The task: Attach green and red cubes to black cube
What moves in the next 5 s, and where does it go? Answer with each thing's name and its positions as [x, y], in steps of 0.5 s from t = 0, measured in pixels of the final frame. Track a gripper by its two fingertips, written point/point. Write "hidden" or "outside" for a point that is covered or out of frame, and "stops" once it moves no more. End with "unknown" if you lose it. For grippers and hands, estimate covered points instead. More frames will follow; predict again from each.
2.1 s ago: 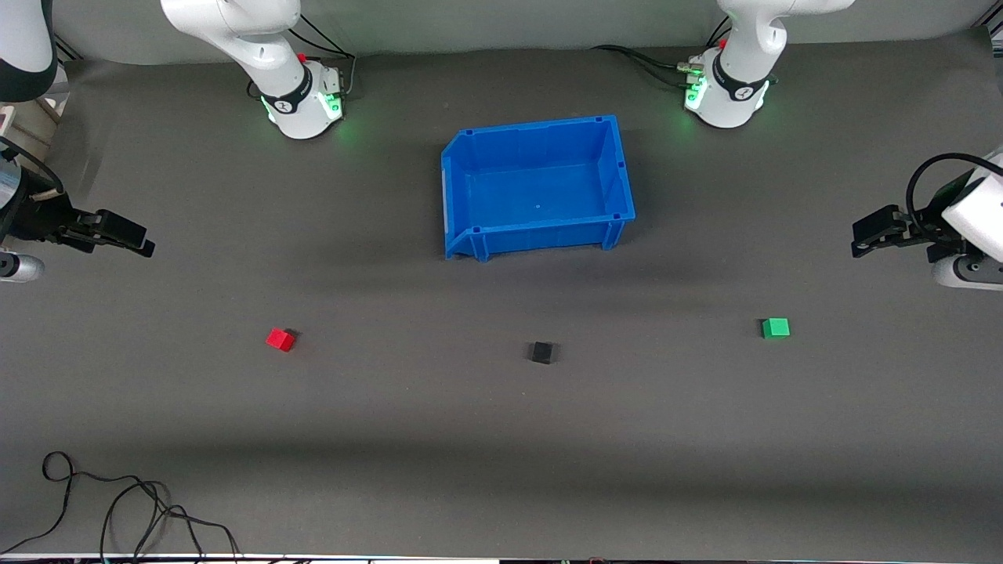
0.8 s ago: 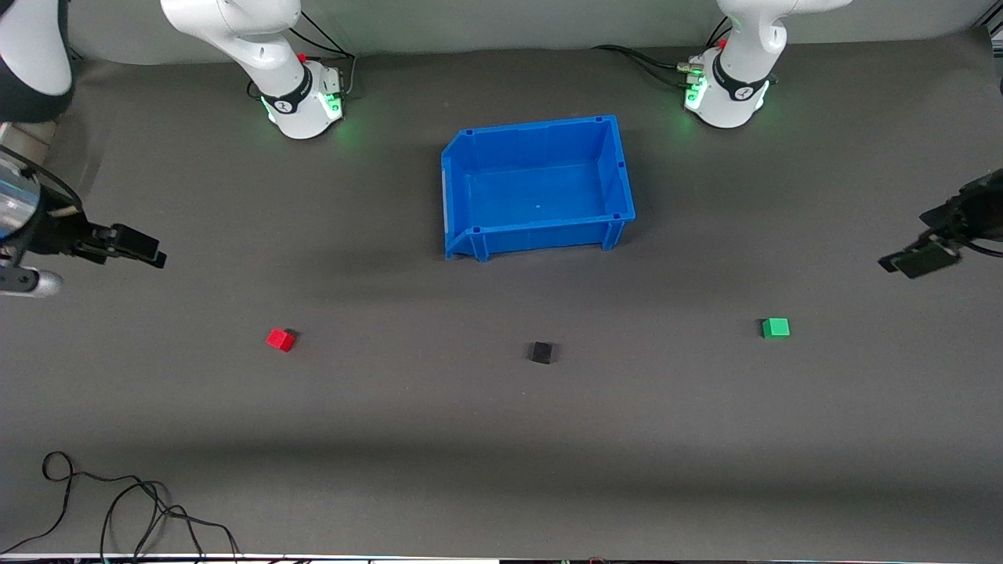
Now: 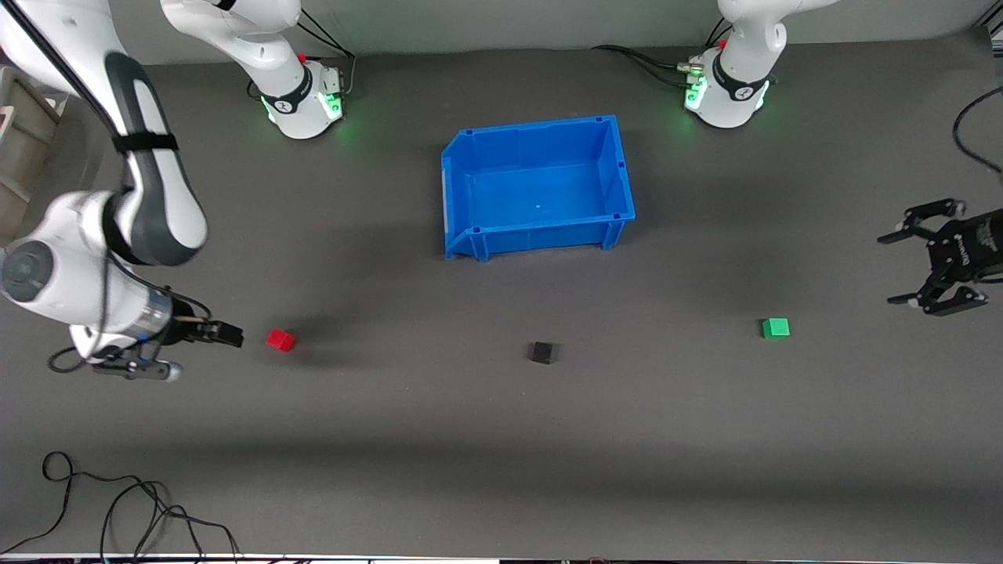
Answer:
red cube: [281, 340] [281, 340] [281, 340] [281, 340] [281, 340] [281, 340] [281, 340] [304, 345] [359, 357] [419, 365] [487, 358]
green cube: [776, 327] [776, 327] [776, 327] [776, 327] [776, 327] [785, 333] [795, 338] [769, 346] [694, 355] [626, 362] [584, 362]
robot's left gripper: [891, 299]/[881, 243] [860, 324]/[842, 276] [818, 339]/[804, 295] [789, 340]/[781, 299] [785, 340]/[777, 301] [780, 336]/[775, 310] [792, 344]/[788, 327] [789, 357]/[785, 338] [700, 360]/[700, 341] [626, 380]/[626, 362] [583, 373]/[584, 355]
robot's right gripper: [195, 337]/[238, 342] [235, 345]/[273, 355] [256, 339]/[292, 350] [262, 338]/[293, 348] [266, 339]/[290, 348] [272, 341]/[293, 350] [273, 342]/[291, 349] [276, 343]/[290, 350] [329, 353]/[338, 367] [421, 362]/[423, 379] [488, 353]/[487, 371]

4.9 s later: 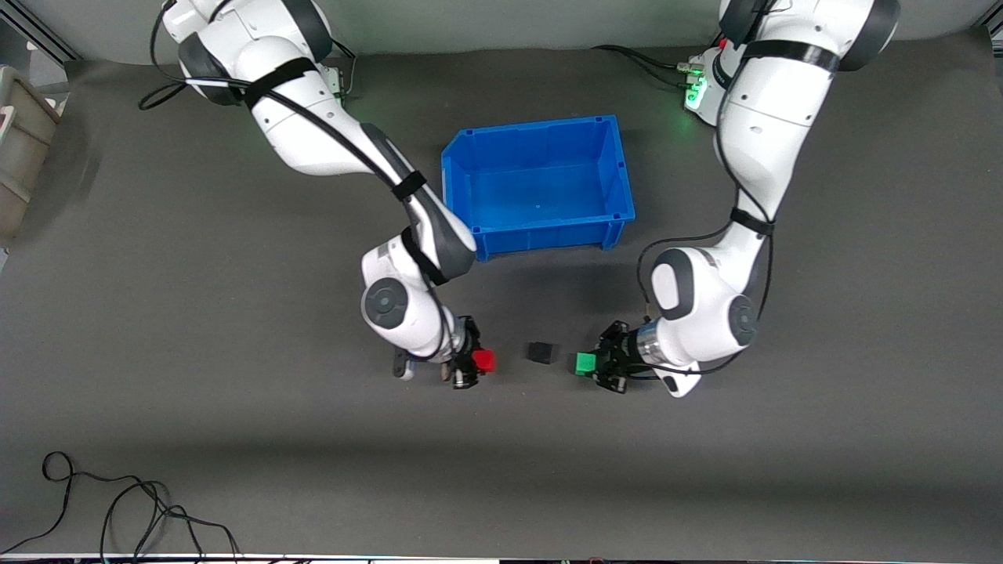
red cube: [483, 360] [514, 346] [522, 343] stops
green cube: [586, 363] [570, 356] [564, 355] stops
robot's left gripper: [587, 375]/[589, 357] [572, 367]/[573, 350] [565, 366]/[567, 349] [562, 364]/[563, 346] [573, 380]/[575, 342] [683, 378]/[691, 332] [810, 326]/[836, 286] [848, 271]/[895, 248] [845, 241]/[908, 240] stops
robot's right gripper: [482, 355]/[481, 373] [513, 340]/[511, 358] [520, 338]/[517, 355] [523, 342]/[521, 359] [525, 339]/[519, 372] [484, 330]/[483, 378] [336, 268]/[355, 321] [146, 235]/[197, 261] [91, 257]/[149, 269] [94, 269]/[153, 276] [92, 258]/[150, 260]

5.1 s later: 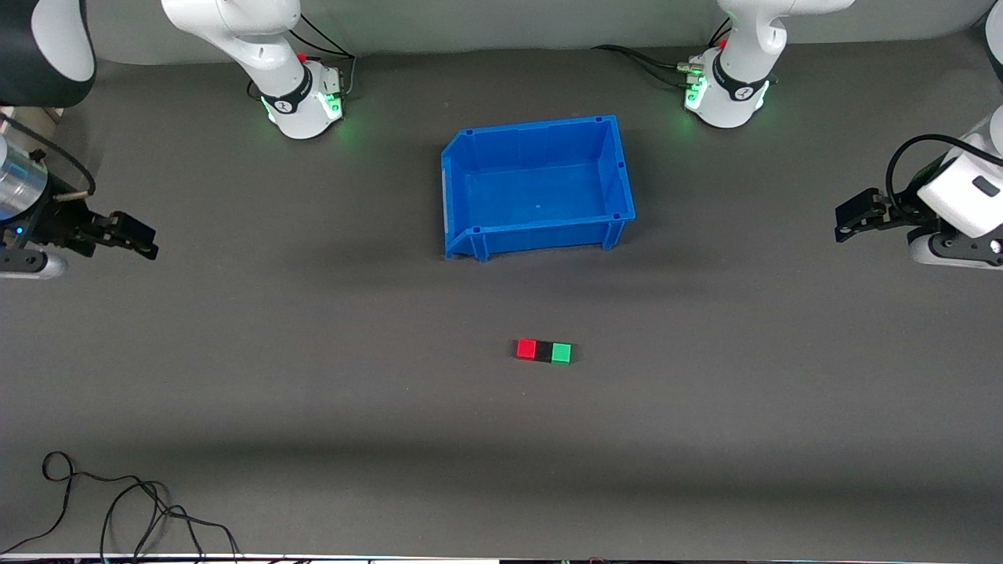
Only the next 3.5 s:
robot's right gripper: [95, 253]/[153, 256] [84, 252]/[140, 254] [86, 253]/[143, 255] [118, 251]/[169, 252] [118, 250]/[169, 250] [116, 245]/[167, 246] [107, 252]/[160, 253] [107, 254]/[160, 255]

